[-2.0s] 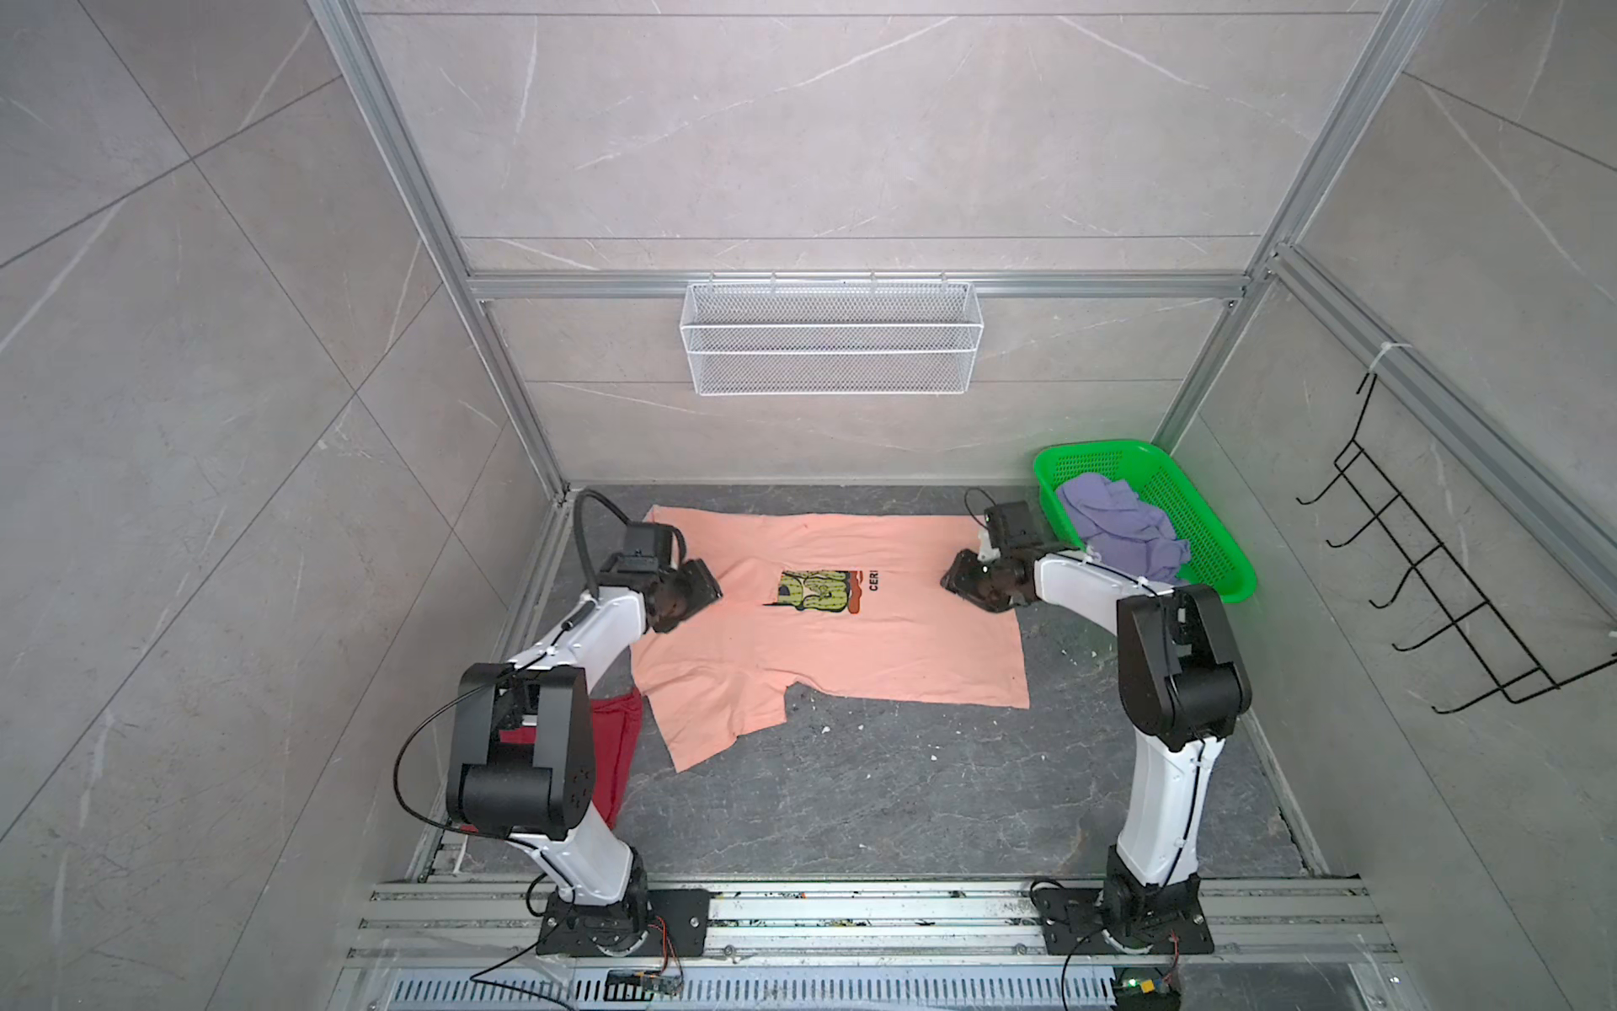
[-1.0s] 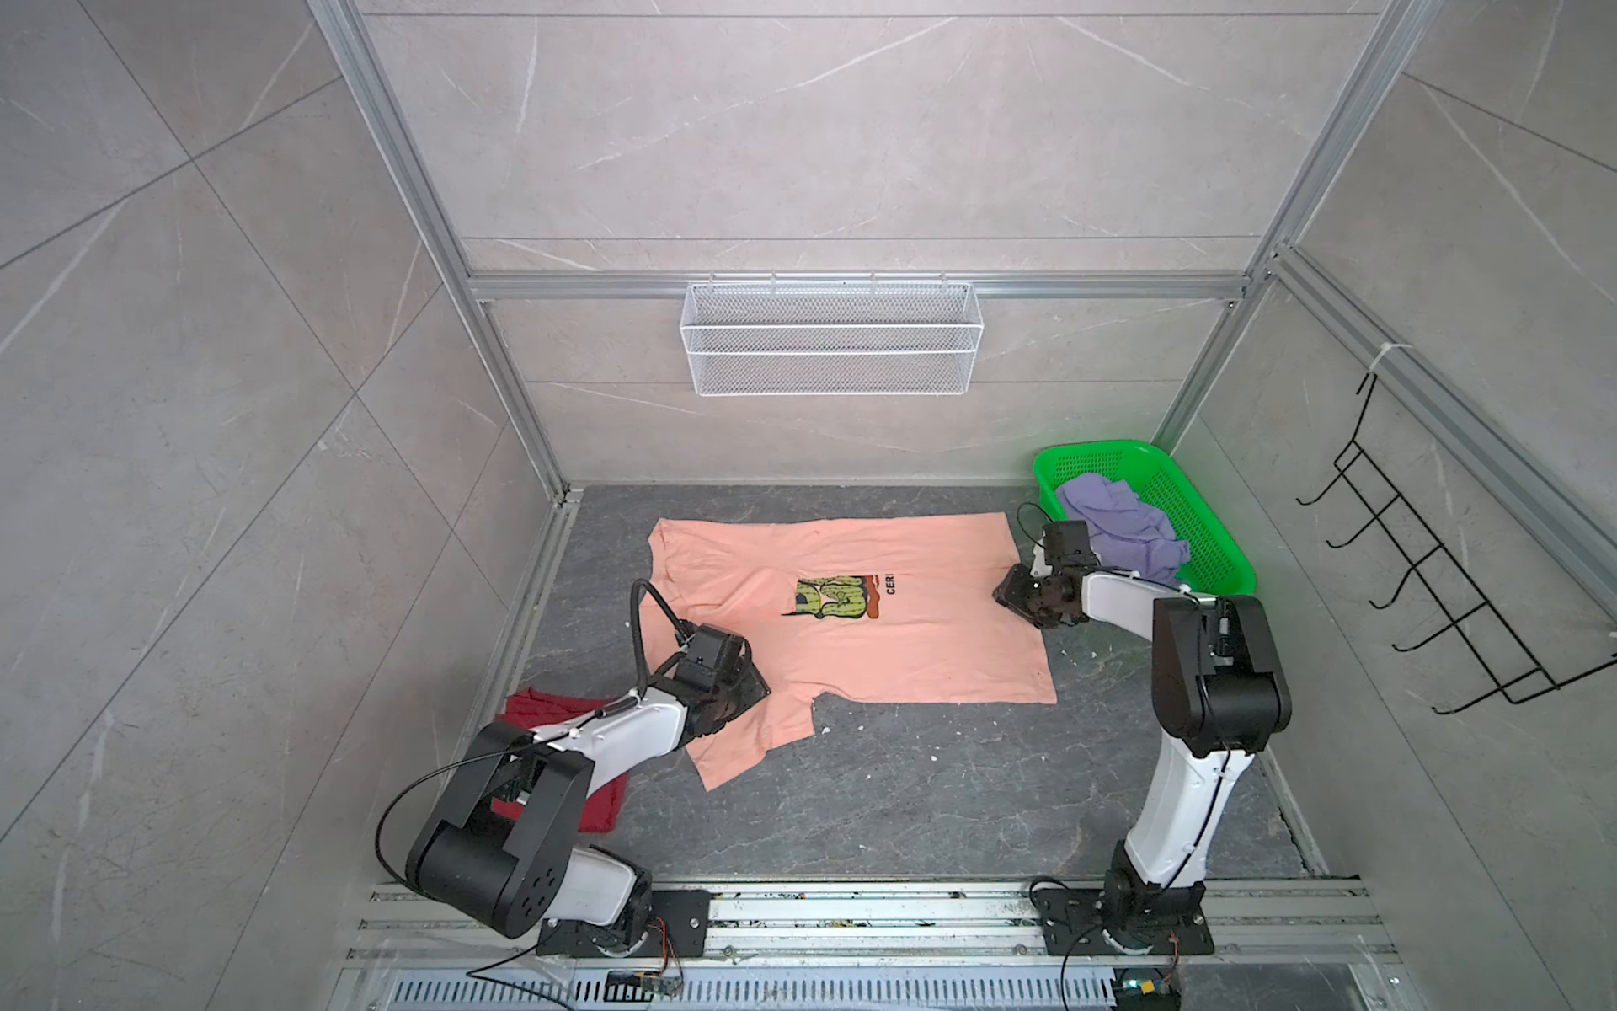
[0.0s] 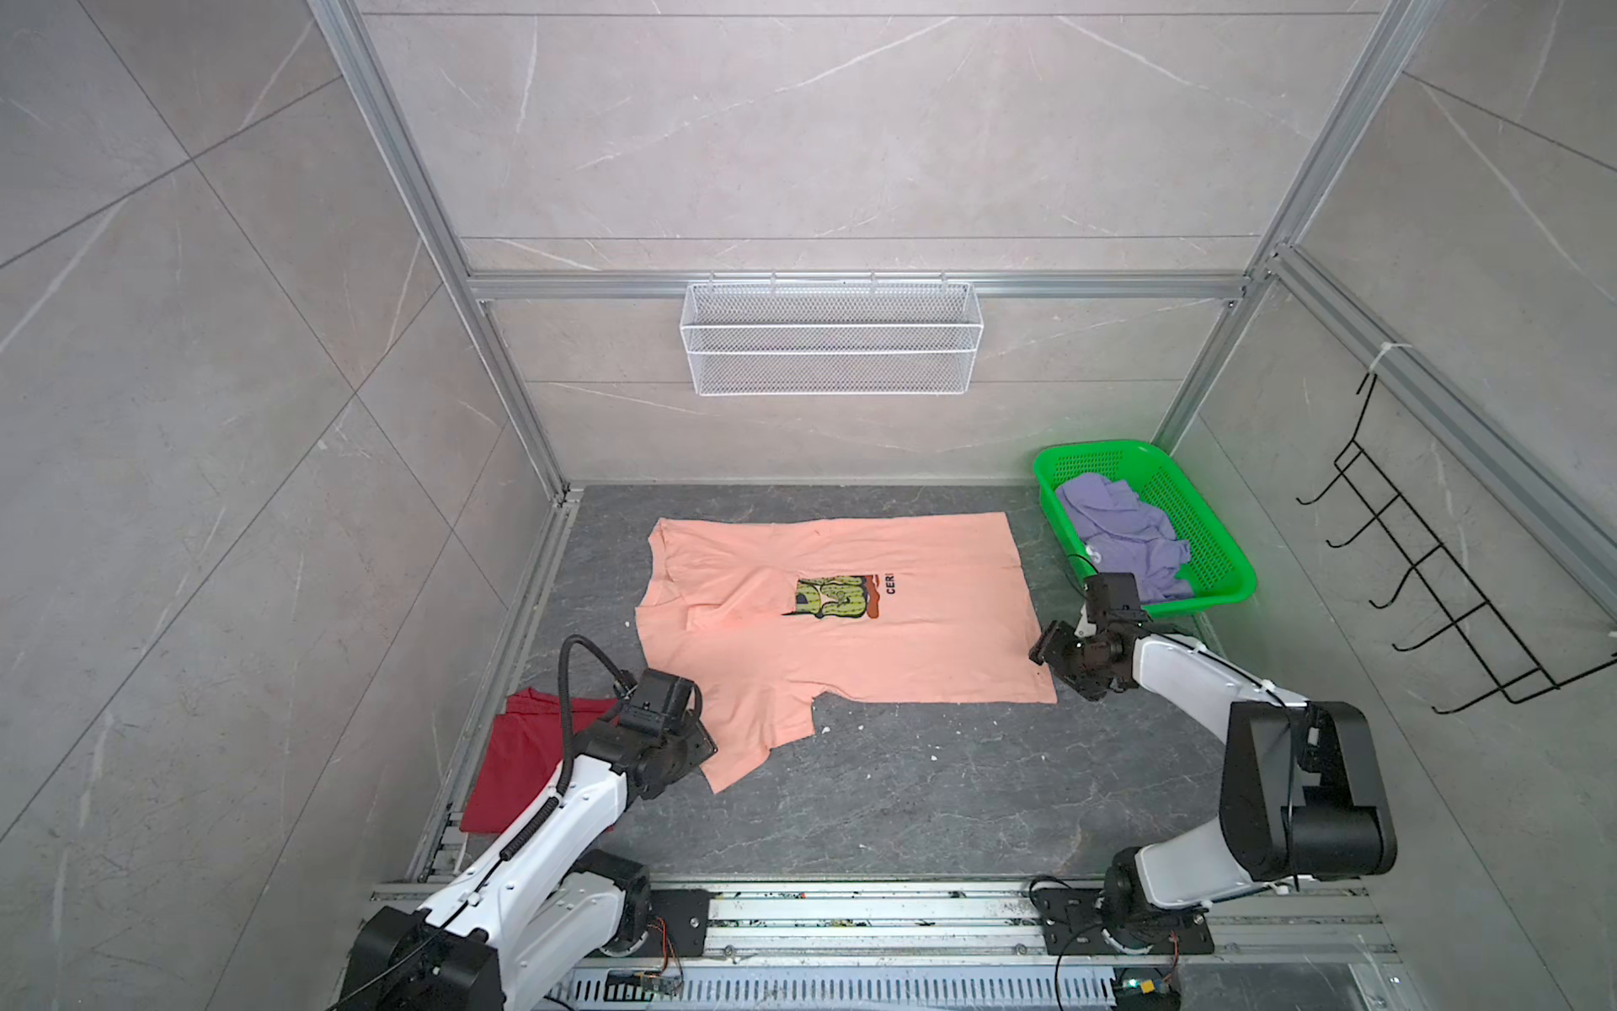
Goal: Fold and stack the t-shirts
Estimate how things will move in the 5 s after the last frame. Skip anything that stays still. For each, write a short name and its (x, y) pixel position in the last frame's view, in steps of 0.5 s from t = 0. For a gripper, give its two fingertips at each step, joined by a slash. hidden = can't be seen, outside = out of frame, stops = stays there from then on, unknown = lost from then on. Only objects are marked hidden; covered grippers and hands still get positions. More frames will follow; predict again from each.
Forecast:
peach t-shirt: (836, 622) (836, 622) (836, 622) (836, 622) (836, 622) (839, 621) (849, 594) (849, 583) stops
left gripper: (705, 736)/(712, 751) (706, 722)/(712, 736) (707, 720)/(712, 732) (707, 720)/(710, 731) (707, 720)/(710, 728) (705, 691)/(708, 698) (708, 601)/(713, 609) (709, 554)/(714, 562) (706, 536)/(711, 543) stops
right gripper: (1041, 639)/(1031, 657) (1048, 653)/(1039, 671) (1048, 658)/(1040, 675) (1046, 666)/(1039, 681) (1040, 677)/(1034, 688) (1042, 662)/(1037, 670) (1034, 595)/(1029, 603) (1027, 570)/(1022, 578) (1021, 564)/(1016, 572) (1023, 555)/(1017, 563) (1020, 547)/(1012, 559)

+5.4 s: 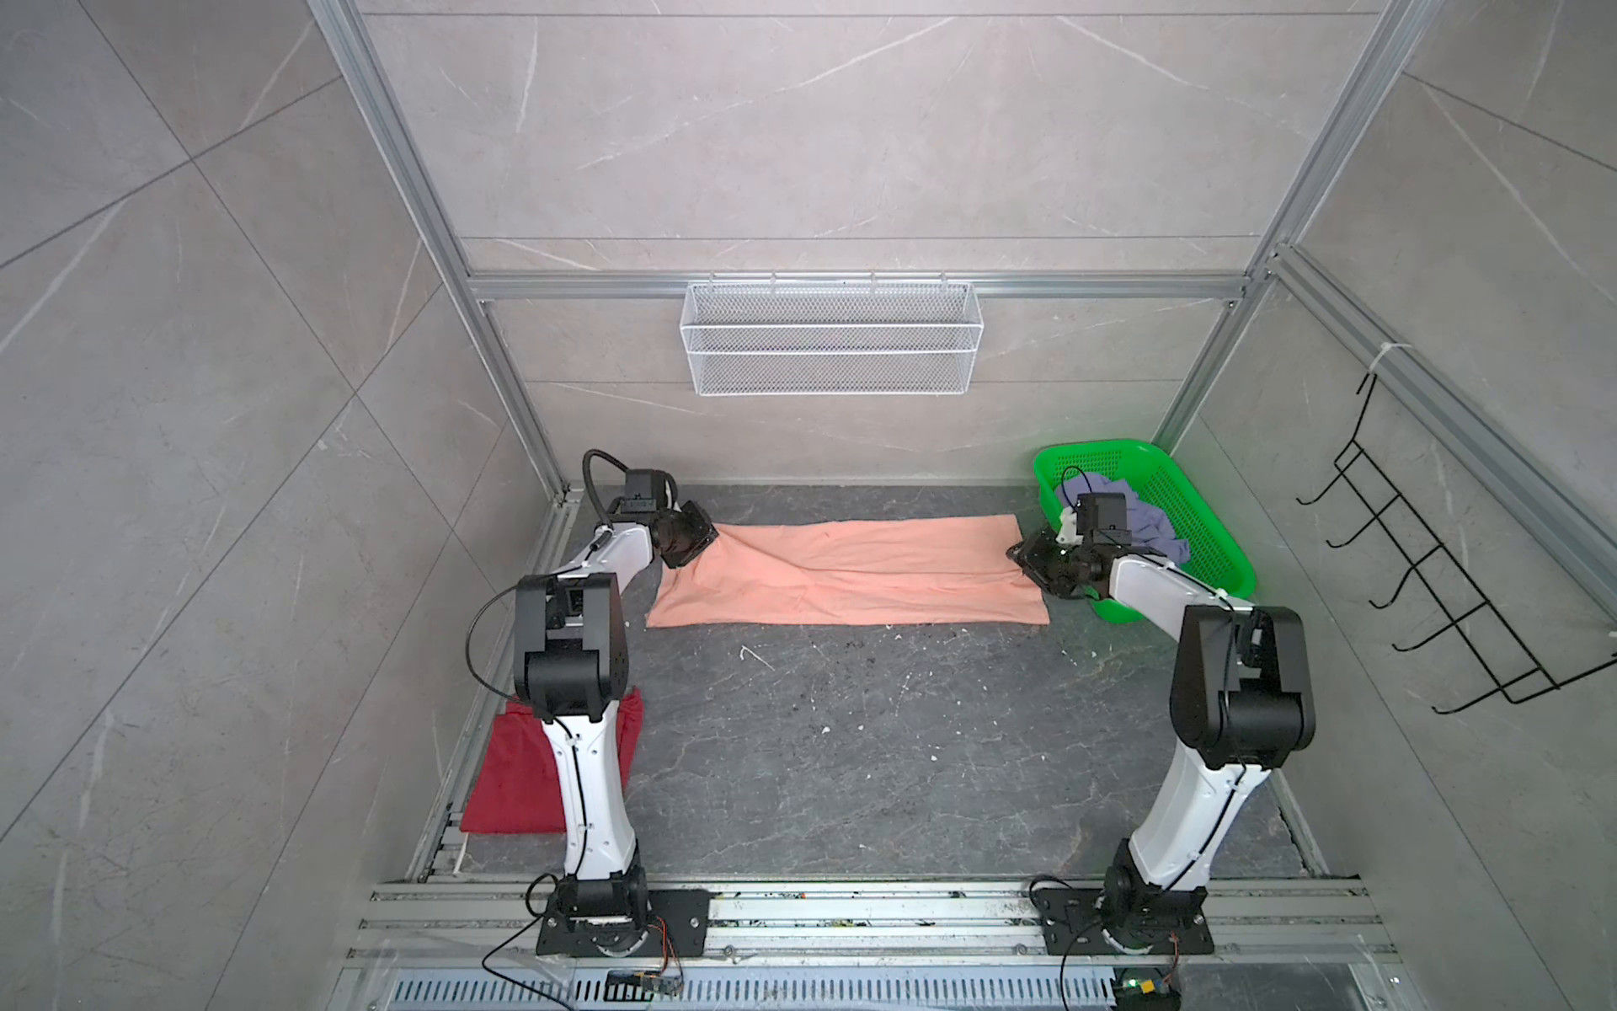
left gripper: (707, 523)/(717, 536) (714, 534)/(724, 548) (723, 546)/(733, 561) (733, 559)/(743, 574) (758, 571)/(765, 586) (739, 572)/(747, 589) (712, 567)/(719, 584) stops
right gripper: (1018, 541)/(1008, 556) (996, 551)/(986, 567) (973, 561)/(963, 576) (932, 559)/(922, 574) (912, 566)/(902, 581) stops

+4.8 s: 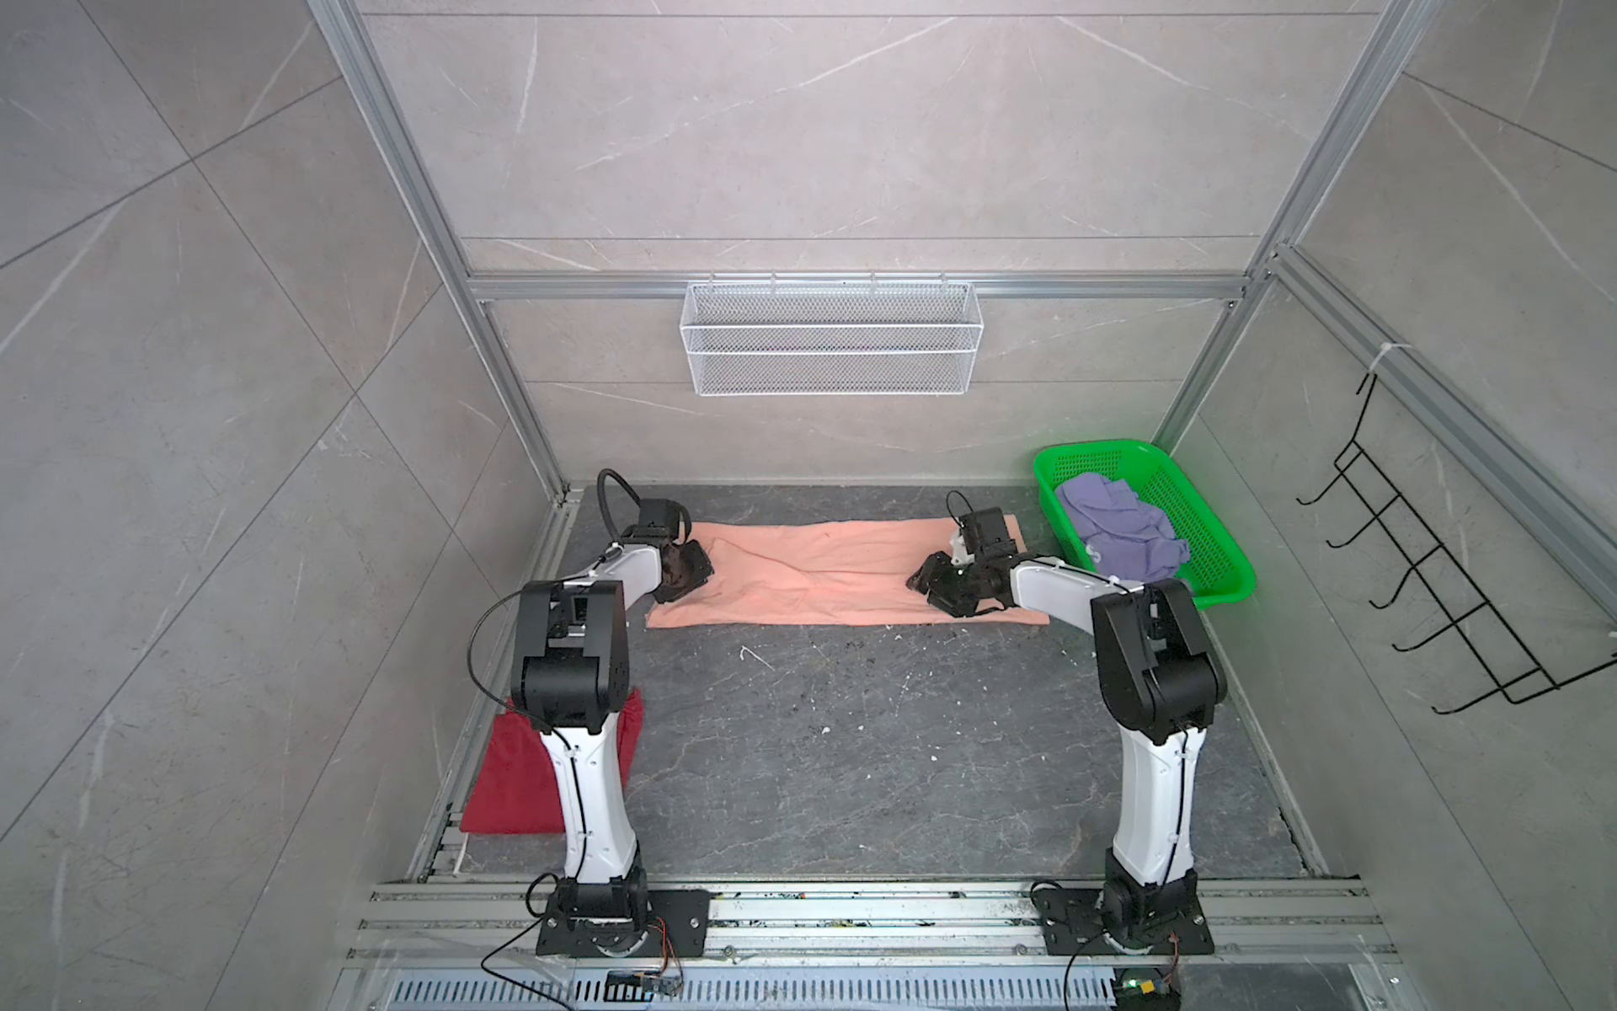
left gripper: (707, 559)/(710, 576) (707, 561)/(712, 576) (707, 566)/(712, 579) (712, 565)/(715, 575) (717, 554)/(720, 562) (728, 513)/(730, 521) stops
right gripper: (917, 569)/(907, 584) (920, 569)/(910, 584) (920, 569)/(910, 584) (920, 570)/(911, 584) (920, 571)/(913, 583) (921, 571)/(914, 580) (914, 567)/(909, 574) (911, 559)/(906, 567) (912, 552)/(906, 560) stops

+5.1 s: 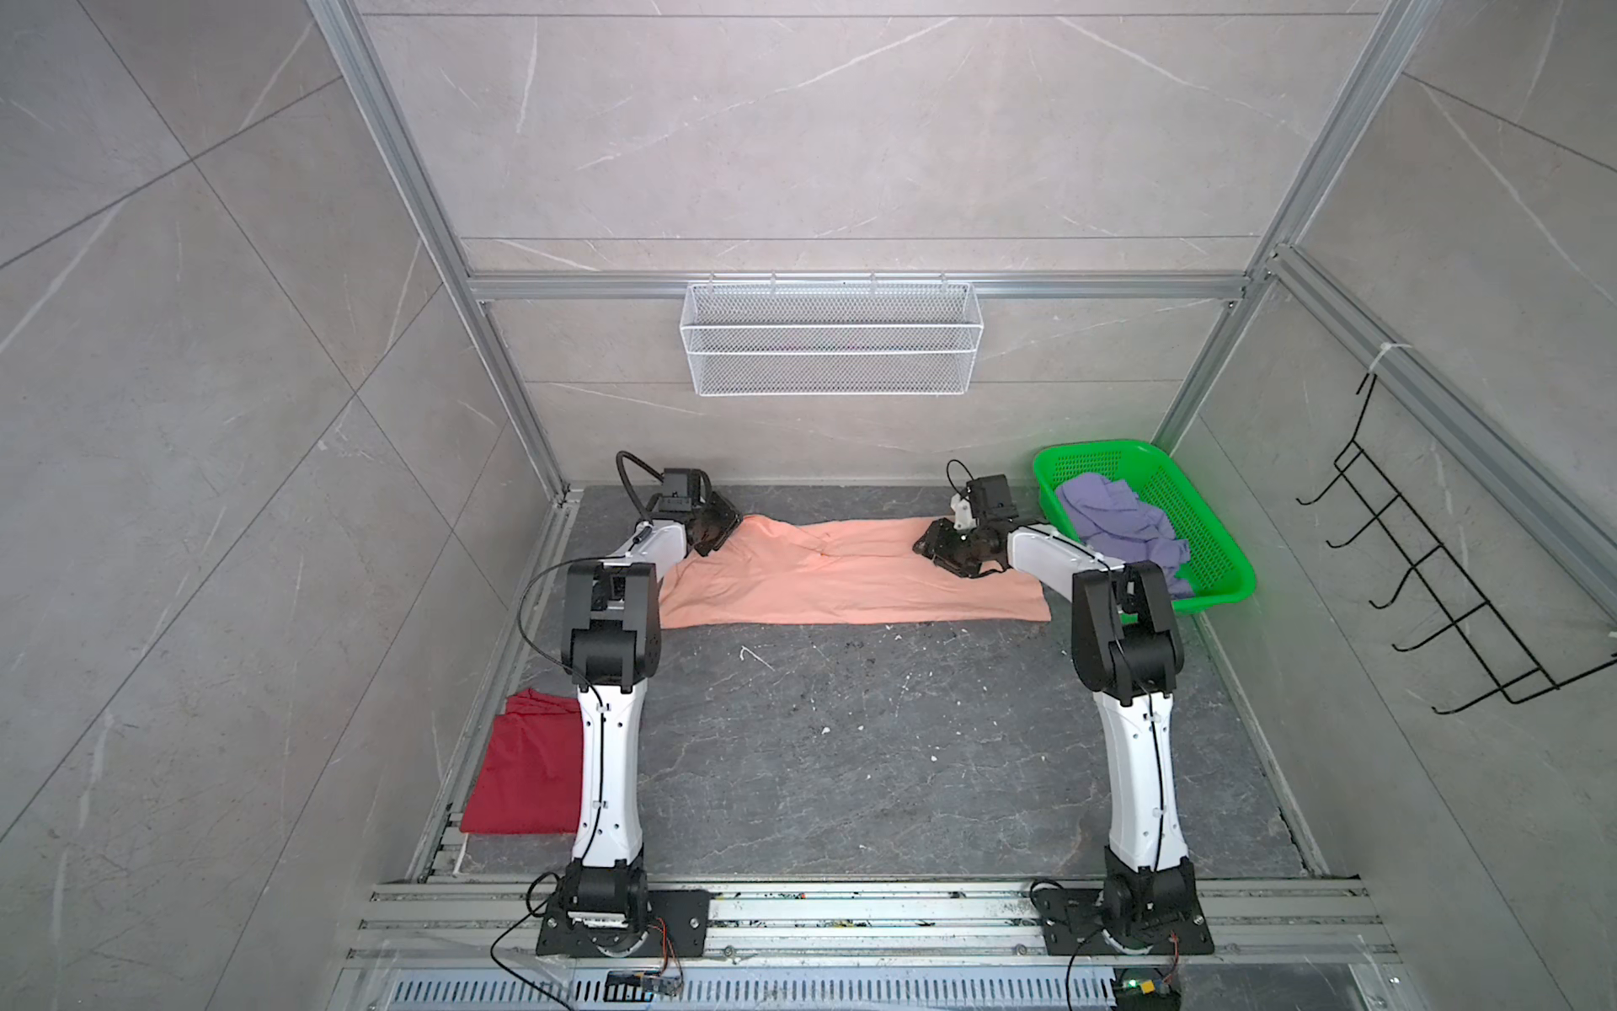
left gripper: (735, 508)/(740, 521) (715, 508)/(720, 523) (707, 541)/(712, 559) (693, 579)/(698, 596) (678, 592)/(683, 610) (678, 587)/(683, 605) (681, 585)/(684, 603) (680, 586)/(682, 602) (679, 590)/(682, 602) (678, 581)/(679, 591) (677, 605)/(677, 612)
right gripper: (920, 536)/(912, 548) (925, 541)/(915, 556) (927, 547)/(917, 562) (927, 550)/(917, 565) (927, 551)/(917, 566) (927, 551)/(917, 566) (929, 553)/(919, 568) (930, 554)/(920, 569) (936, 552)/(926, 567) (943, 556)/(933, 571) (951, 564)/(942, 575)

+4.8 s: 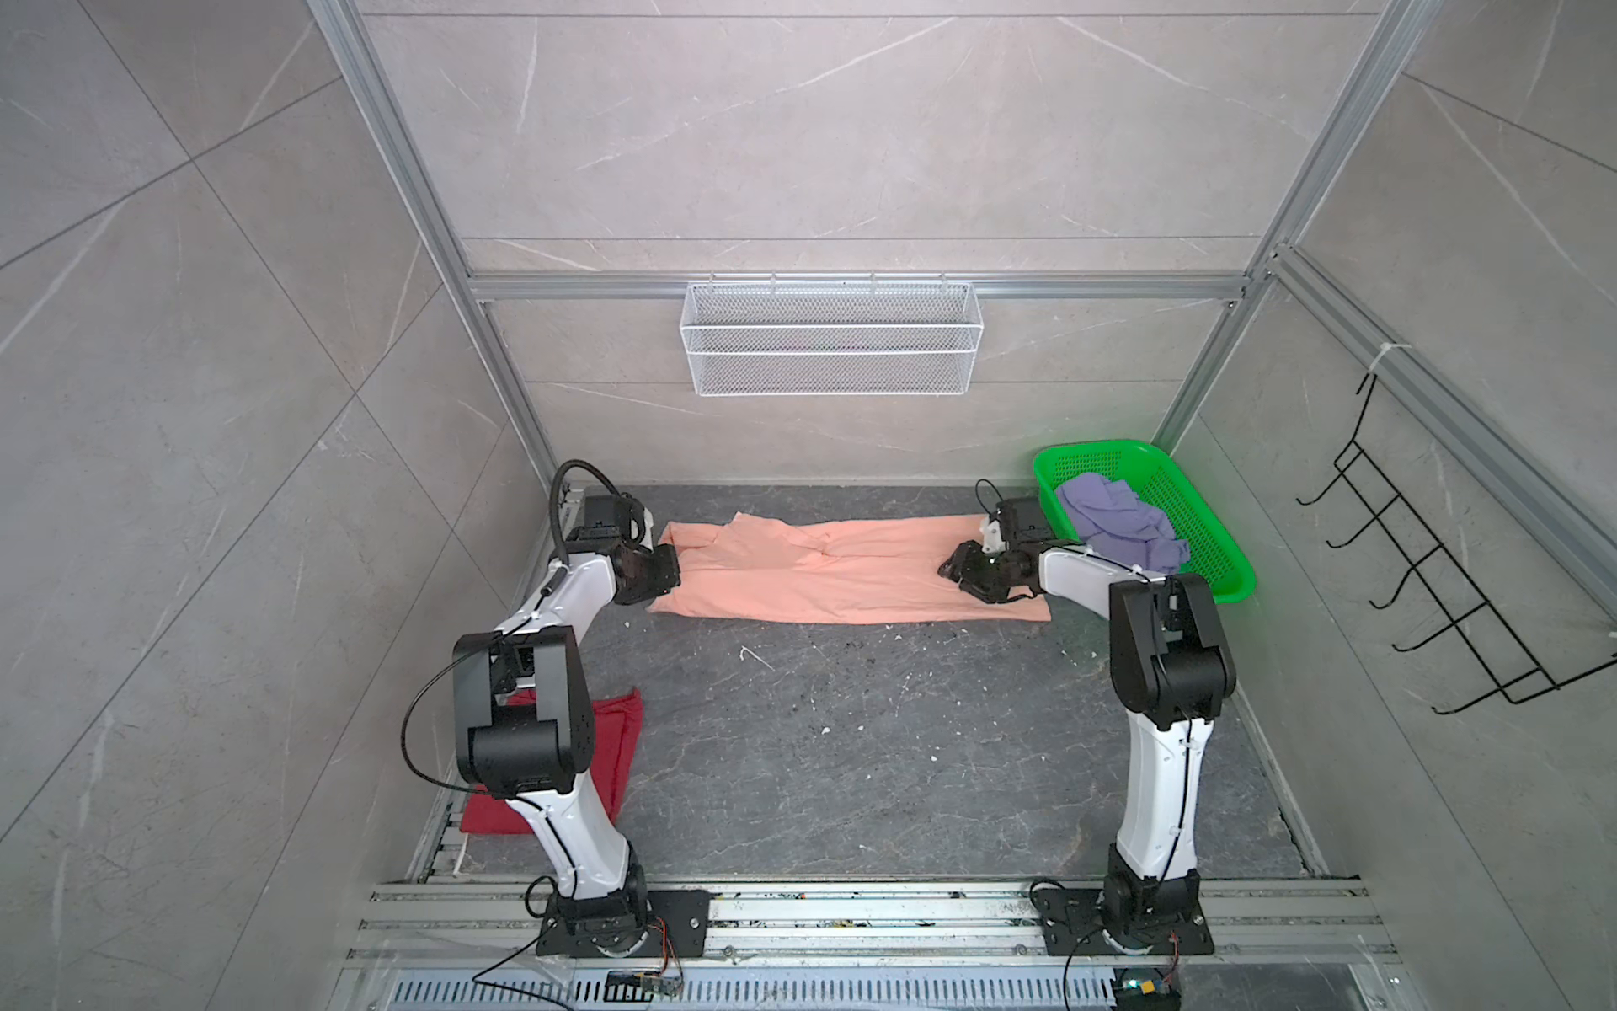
peach t-shirt: (846, 571) (843, 578) (841, 582) (838, 589) (832, 598) (830, 599) (829, 599) (827, 599) (824, 599) (828, 598) (839, 597)
left gripper: (677, 576)/(677, 584) (676, 614)/(676, 623) (674, 618)/(674, 628) (672, 648)/(672, 658) (666, 655)/(668, 669) (677, 649)/(681, 664) (692, 642)/(697, 657) (691, 641)/(695, 656) (692, 638)/(695, 652) (690, 642)/(695, 654) (682, 620)/(688, 630)
right gripper: (947, 559)/(937, 574) (954, 566)/(946, 576) (955, 566)/(948, 576) (957, 566)/(950, 576) (966, 578)/(958, 588) (983, 596)/(976, 608) (1003, 614)/(995, 629) (1009, 608)/(1001, 623) (987, 594)/(980, 608) (1003, 612)/(996, 624) (1030, 639)/(1025, 649)

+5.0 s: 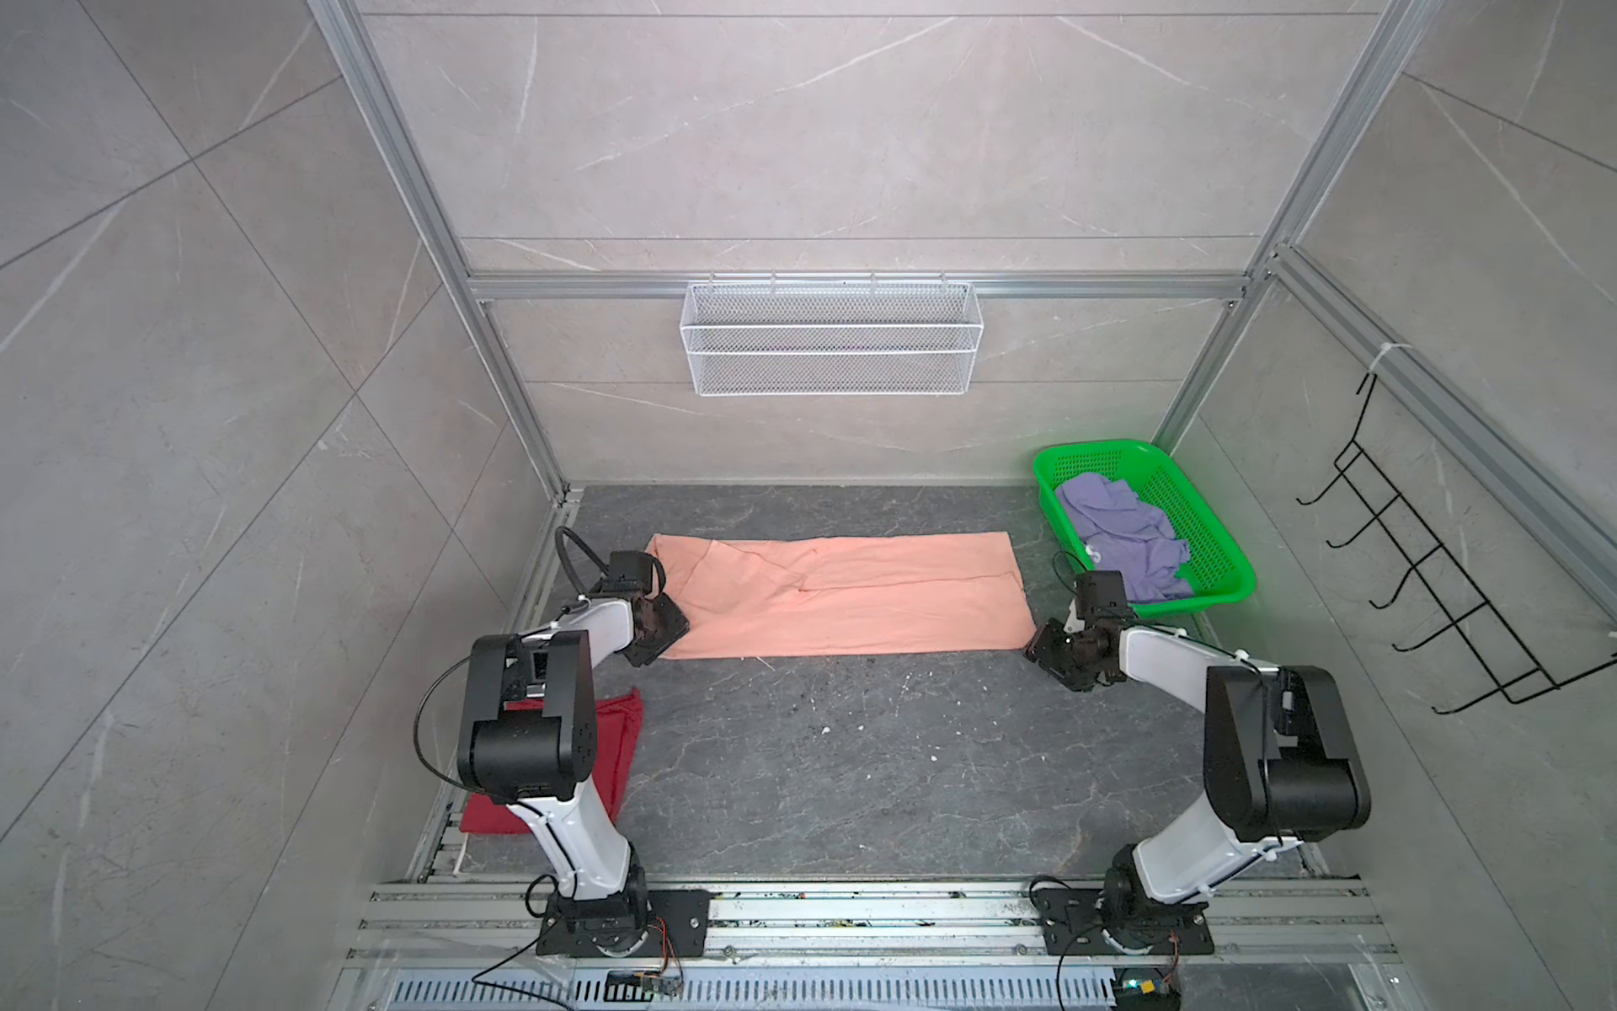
peach t-shirt: (839, 596) (836, 599) (836, 598) (838, 594) (864, 614) (894, 632) (898, 637) (873, 658) (879, 677) stops
left gripper: (682, 619)/(687, 629) (689, 621)/(696, 636) (714, 596)/(722, 607) (717, 553)/(723, 562) (761, 515)/(768, 525) (800, 517)/(806, 528) (810, 525)/(815, 537) (816, 521)/(821, 531) (856, 528)/(863, 539) stops
right gripper: (1031, 642)/(1026, 652) (1014, 590)/(1006, 605) (968, 555)/(959, 567) (962, 603)/(954, 612) (961, 685)/(953, 694) (950, 689)/(943, 701) (916, 649)/(911, 663) (884, 685)/(879, 695) (869, 717)/(864, 728) (877, 723)/(872, 736) (892, 733)/(884, 751)

